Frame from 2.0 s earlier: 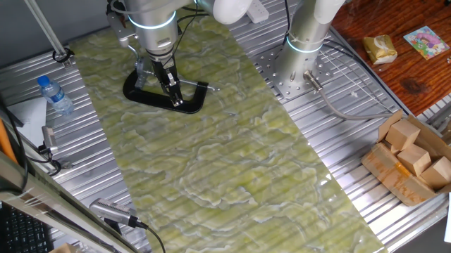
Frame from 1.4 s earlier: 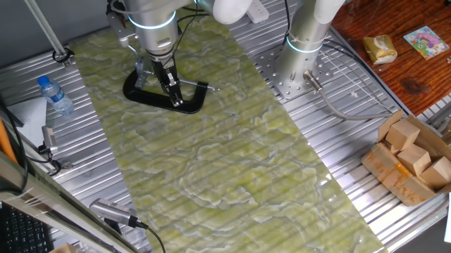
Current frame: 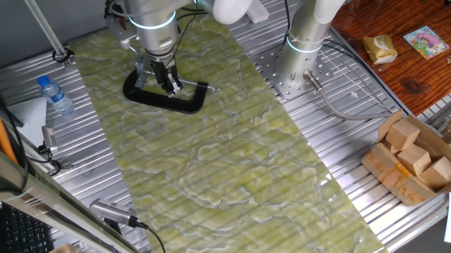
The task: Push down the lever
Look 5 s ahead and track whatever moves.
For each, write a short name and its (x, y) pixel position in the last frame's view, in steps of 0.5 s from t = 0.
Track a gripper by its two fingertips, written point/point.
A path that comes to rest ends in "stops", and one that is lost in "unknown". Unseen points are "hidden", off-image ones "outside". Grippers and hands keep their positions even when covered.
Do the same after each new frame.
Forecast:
black two-finger gripper: (173, 96)/(180, 91) (168, 91)/(176, 86) (156, 83)/(165, 77) (141, 63)/(149, 56) (141, 63)/(148, 56) (140, 63)/(148, 56) (140, 63)/(148, 56) (136, 59)/(144, 52) (133, 55)/(140, 48) (130, 51)/(137, 45) (128, 48)/(135, 41)

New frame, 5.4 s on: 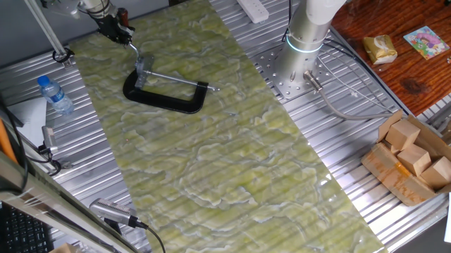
metal lever with red handle: (128, 33) (128, 33) (129, 31) (129, 31) (131, 30) (135, 29) (137, 29) (139, 30) (141, 32) (142, 34) (143, 36)
black two-finger gripper: (126, 45)/(133, 38) (126, 45)/(133, 38) (128, 43)/(134, 36) (128, 43)/(134, 36) (130, 43)/(136, 36) (133, 42)/(138, 36) (134, 41)/(139, 35) (136, 40)/(141, 35) (138, 42)/(143, 36) (139, 44)/(144, 38) (141, 47)/(145, 40)

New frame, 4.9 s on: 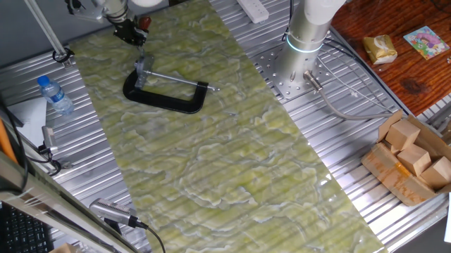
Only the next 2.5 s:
black two-finger gripper: (140, 46)/(145, 40) (142, 49)/(147, 42) (142, 50)/(147, 44) (137, 42)/(144, 36) (137, 44)/(144, 38) (140, 65)/(147, 60)

